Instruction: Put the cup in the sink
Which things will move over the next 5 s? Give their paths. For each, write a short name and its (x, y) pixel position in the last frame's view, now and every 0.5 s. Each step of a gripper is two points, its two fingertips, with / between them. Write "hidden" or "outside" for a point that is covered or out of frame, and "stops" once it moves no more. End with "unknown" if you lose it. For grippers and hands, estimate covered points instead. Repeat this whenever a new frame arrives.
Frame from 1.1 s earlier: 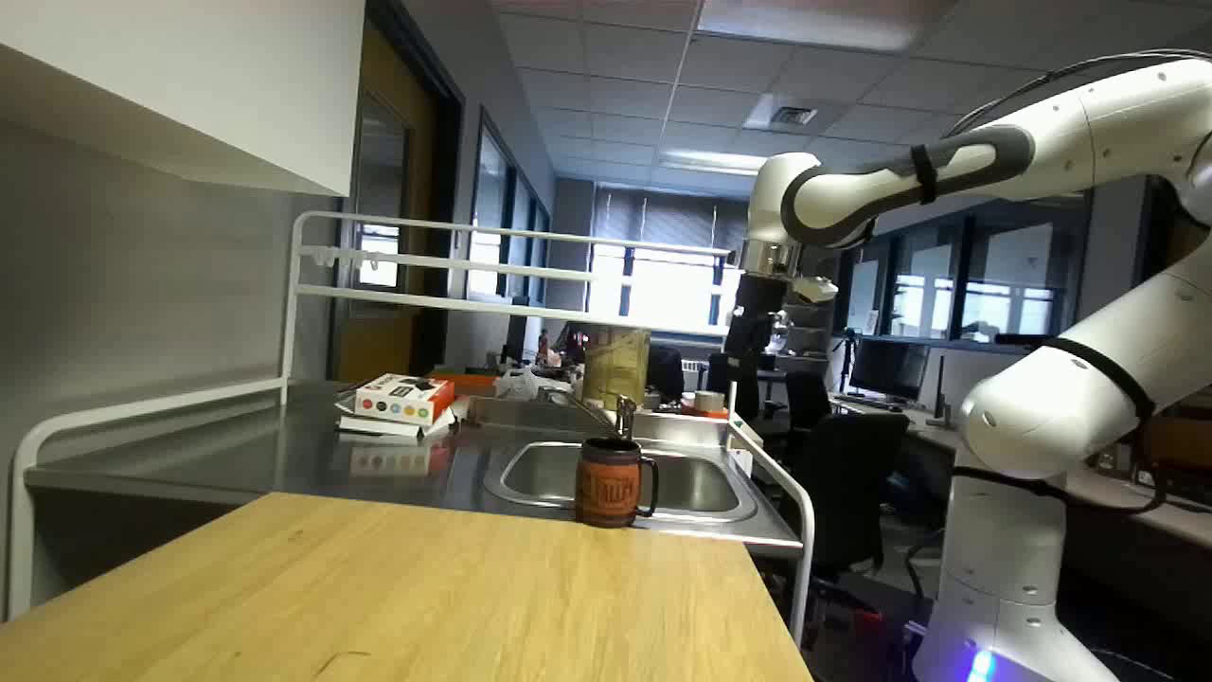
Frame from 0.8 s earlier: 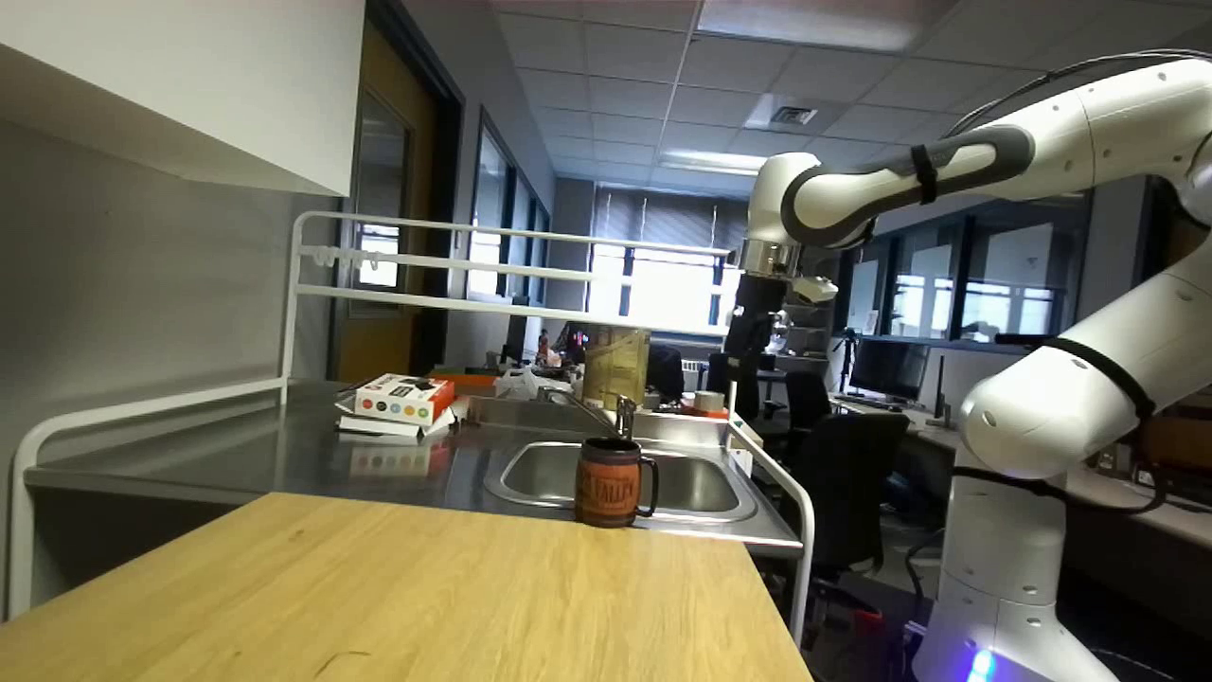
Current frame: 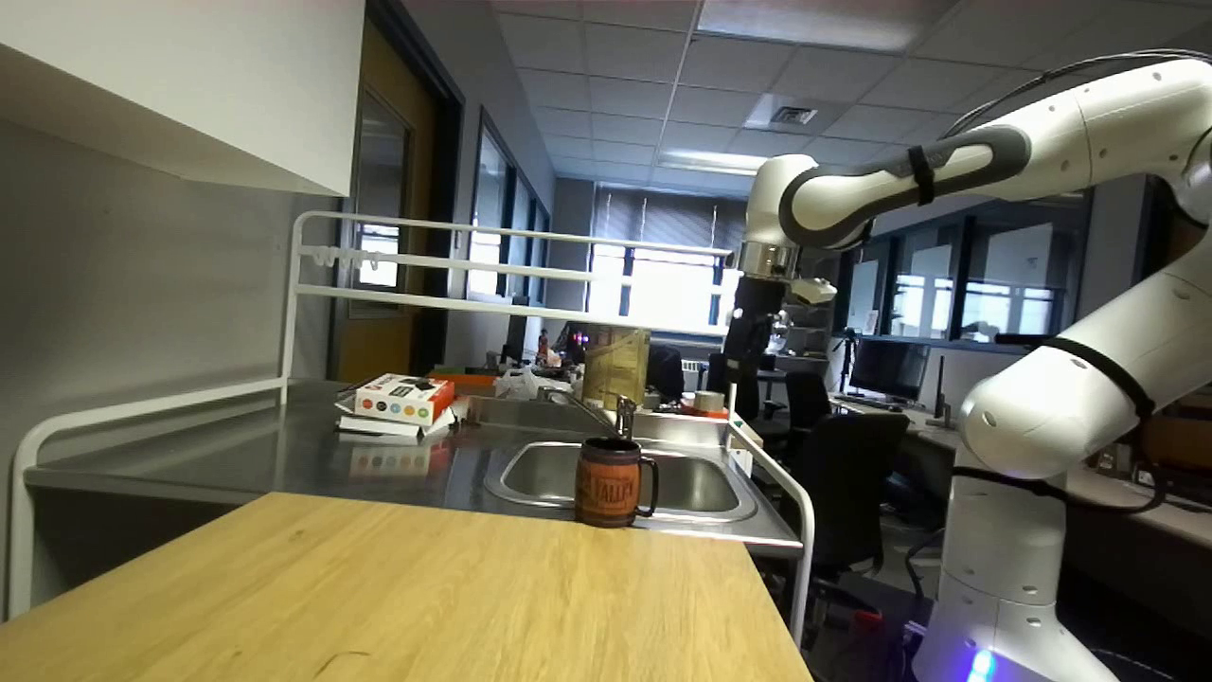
brown and black mug: (614, 483) (614, 483) (614, 483) (614, 483) (614, 483) (612, 483) (605, 481) (609, 467) (631, 438) (650, 453) (649, 486)
gripper: (749, 373)/(732, 381) (724, 391)/(708, 402) (677, 410)/(662, 424) (641, 414)/(626, 428) (626, 427)/(611, 441) (618, 441)/(609, 451) (612, 446)/(611, 447) (618, 436)/(616, 437) (650, 408)/(648, 409) (673, 428)/(670, 429) (668, 461)/(665, 462)

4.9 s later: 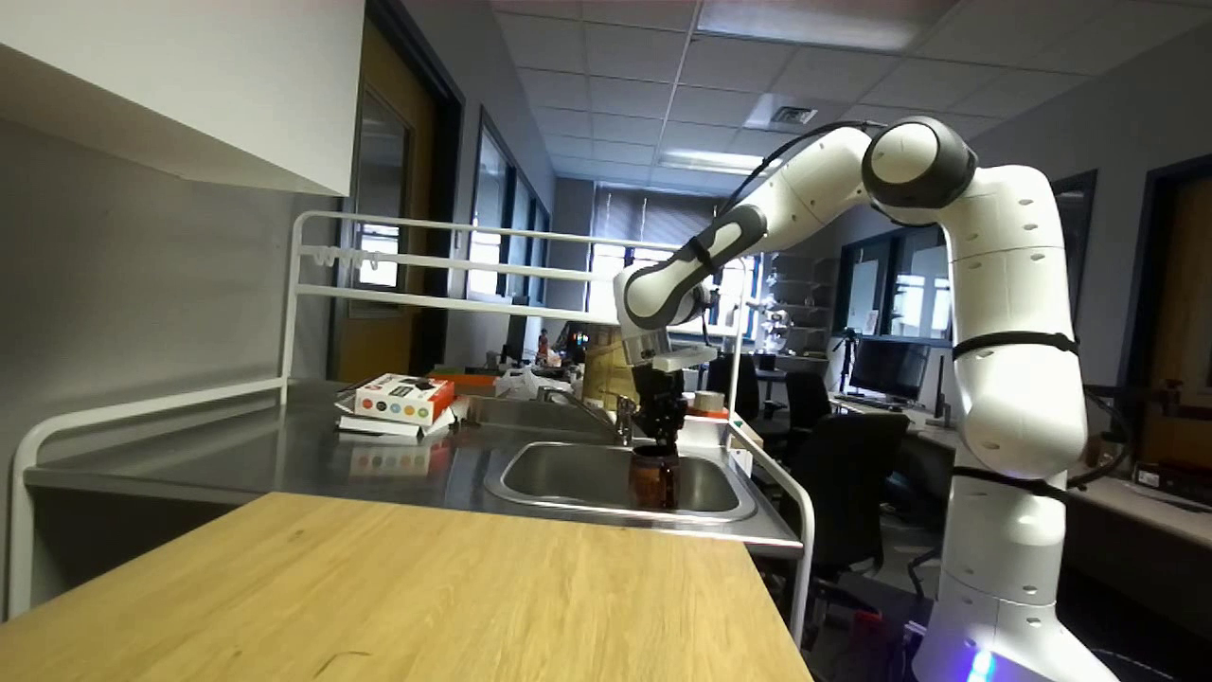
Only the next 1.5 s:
brown and black mug: (653, 479) (638, 503) (634, 513) (637, 522)
gripper: (673, 453)/(670, 455) (655, 475)/(652, 476) (651, 484)/(648, 486) (652, 473)/(640, 479)

